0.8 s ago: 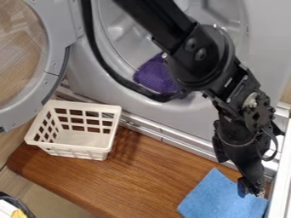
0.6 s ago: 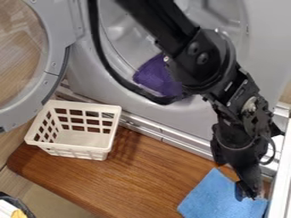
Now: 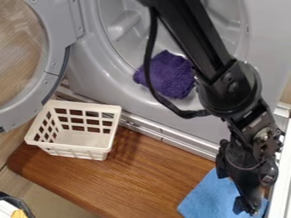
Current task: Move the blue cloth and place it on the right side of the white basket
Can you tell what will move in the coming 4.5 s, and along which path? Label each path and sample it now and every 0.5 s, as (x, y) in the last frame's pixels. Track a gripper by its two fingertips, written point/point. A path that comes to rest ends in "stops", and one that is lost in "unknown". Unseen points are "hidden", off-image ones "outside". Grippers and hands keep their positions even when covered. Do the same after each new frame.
blue cloth: (225, 205) (225, 205) (226, 206) (214, 206) (181, 200) (161, 193) (142, 187) (140, 185) (137, 184) (135, 183)
black robot gripper: (238, 212)/(222, 177) (235, 216)/(219, 186) (235, 216)/(219, 190) (223, 216)/(207, 191) (191, 213)/(173, 187) (171, 202)/(154, 179) (152, 194)/(135, 173) (156, 187)/(137, 165) (159, 179)/(139, 156) (162, 172)/(141, 149)

